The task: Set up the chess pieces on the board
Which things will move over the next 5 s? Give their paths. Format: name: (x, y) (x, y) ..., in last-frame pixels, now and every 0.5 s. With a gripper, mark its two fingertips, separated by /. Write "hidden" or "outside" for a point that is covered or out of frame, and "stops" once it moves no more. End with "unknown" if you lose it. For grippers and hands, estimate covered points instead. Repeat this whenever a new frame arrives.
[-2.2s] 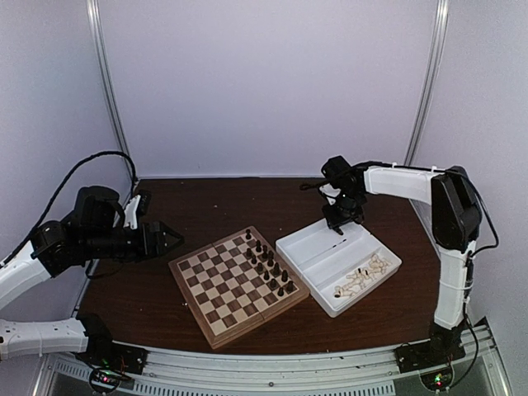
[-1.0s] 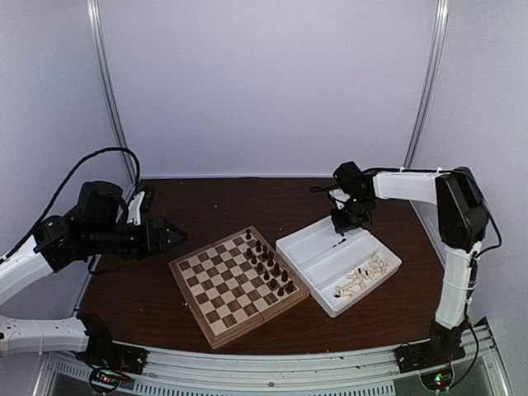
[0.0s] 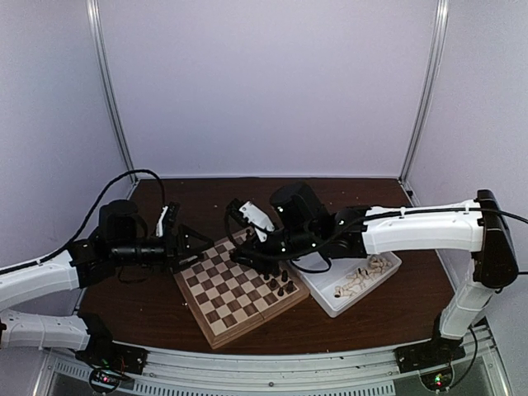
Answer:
dark chess piece: hidden hidden hidden hidden hidden hidden hidden hidden (239, 285) (235, 286) (227, 289)
robot's left gripper: (203, 255)/(213, 243) (172, 250)/(188, 242) (165, 265)/(185, 259) (166, 266)/(187, 262) (173, 270)/(192, 267) (175, 272)/(193, 269) (175, 272)/(194, 269) (175, 270)/(193, 268) (192, 270)/(201, 281) (214, 273)/(216, 305) (221, 272)/(221, 302)
robot's right gripper: (233, 257)/(236, 253) (226, 282)/(230, 278) (230, 294)/(236, 288) (231, 298)/(239, 289) (230, 293)/(237, 287) (232, 299)/(240, 291) (234, 300)/(239, 295) (239, 303)/(243, 299) (246, 294)/(251, 291) (242, 293)/(247, 290) (233, 292)/(237, 290)

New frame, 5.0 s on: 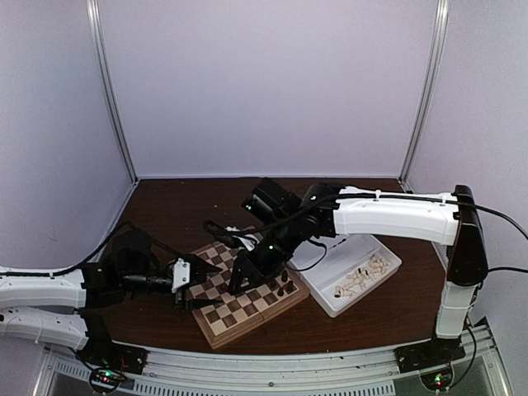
dark chess piece: (226, 289) (220, 285) (220, 287) (220, 287) (220, 286) (222, 283) (226, 265) (226, 264) (224, 266) hidden hidden
robot's left gripper: (222, 271)/(222, 302) (222, 275)/(221, 299) (221, 280)/(220, 295) (221, 278)/(220, 297) (221, 284)/(221, 292) (222, 277)/(222, 284) (223, 265)/(225, 271) (224, 262)/(225, 268) (222, 258)/(226, 273) (186, 246)/(201, 268) (152, 256)/(175, 261)
robot's right gripper: (231, 291)/(235, 290) (225, 288)/(229, 287) (225, 291)/(229, 289) (223, 289)/(227, 288) (223, 289)/(228, 288) (223, 286)/(233, 284) (224, 256)/(236, 257) (224, 256)/(234, 258) (224, 262)/(228, 263) (237, 266)/(243, 264) (235, 292)/(239, 288)

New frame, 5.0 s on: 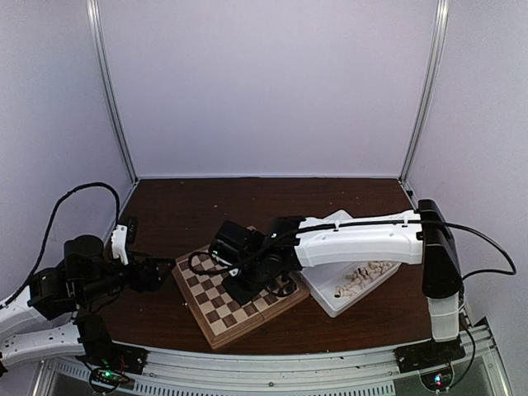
robot's left gripper: (152, 256)/(175, 262) (154, 262)/(179, 268) (155, 261)/(181, 267) (168, 270)/(189, 276) (206, 282)/(228, 291) (233, 283)/(251, 291) (236, 290)/(250, 297) (241, 295)/(246, 298) (237, 274)/(239, 275) (242, 231)/(244, 231) (252, 230)/(253, 231)
robot's right gripper: (235, 293)/(240, 289) (240, 295)/(244, 290) (237, 300)/(249, 288) (248, 268)/(264, 257) (323, 232)/(340, 225) (345, 240)/(361, 234) (349, 237)/(366, 231) stops

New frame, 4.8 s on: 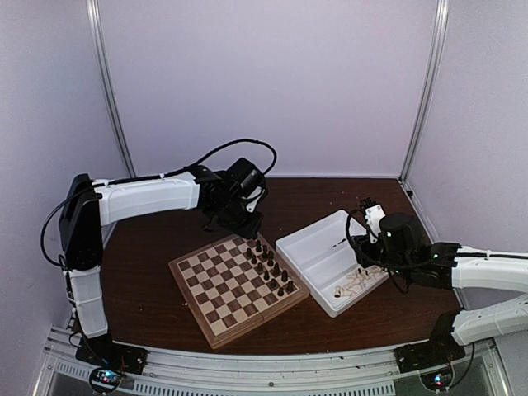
robot's left gripper: (251, 232)/(253, 232) (251, 232)/(252, 232) (250, 235)/(252, 236) (250, 238)/(251, 238) (251, 237)/(253, 237) (250, 238)/(254, 239) (249, 232)/(256, 236) (218, 210)/(230, 215) (194, 222)/(209, 227) (190, 223)/(208, 230) (189, 223)/(208, 229)
robot's right gripper: (350, 239)/(367, 232) (351, 239)/(367, 233) (351, 239)/(368, 233) (351, 239)/(368, 232) (351, 239)/(368, 232) (351, 239)/(368, 232) (352, 239)/(368, 232) (331, 228)/(346, 222) (303, 249)/(314, 241) (302, 262)/(314, 252) (301, 261)/(315, 249)

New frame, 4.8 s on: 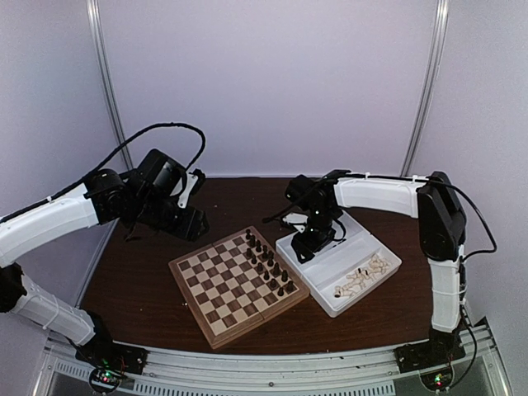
dark chess pawn: (342, 242) (343, 242) (343, 242) (344, 242) (344, 242) (344, 242) (337, 244) (328, 249) stops
robot's right gripper: (302, 261)/(314, 251) (301, 263)/(315, 251) (304, 266)/(318, 252) (322, 253)/(336, 241) (340, 242)/(355, 232) (340, 242)/(352, 237) (332, 244)/(336, 243) (322, 236)/(325, 235) (325, 239)/(340, 233) (324, 249)/(338, 242) (326, 249)/(333, 245)

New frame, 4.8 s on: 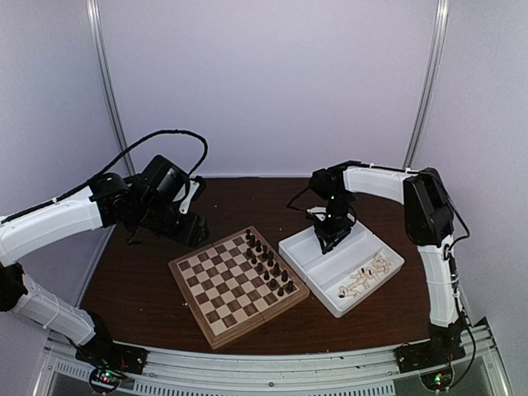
dark chess pawn: (328, 248) (328, 248) (328, 248) (328, 247) (328, 247) (327, 248) (326, 248) (325, 235) (324, 224) hidden hidden
dark chess pawn: (325, 251) (324, 250) (323, 248) (323, 248) (323, 248) (322, 248) (320, 248) (320, 236) (312, 230) (272, 258) (231, 299)
robot's left gripper: (188, 228)/(208, 235) (188, 228)/(208, 235) (188, 229)/(207, 236) (188, 228)/(207, 235) (188, 229)/(207, 235) (181, 230)/(200, 238) (180, 236)/(200, 245) (180, 236)/(200, 245) (181, 237)/(201, 246) (175, 243)/(195, 250) (164, 251)/(185, 257)
robot's right gripper: (326, 250)/(335, 245) (324, 247)/(331, 243) (320, 241)/(327, 238) (323, 243)/(333, 241) (327, 228)/(339, 232) (325, 234)/(335, 239) (319, 243)/(330, 248) (322, 244)/(326, 245) (319, 216)/(324, 218) (268, 249)/(274, 248) (228, 292)/(235, 288)

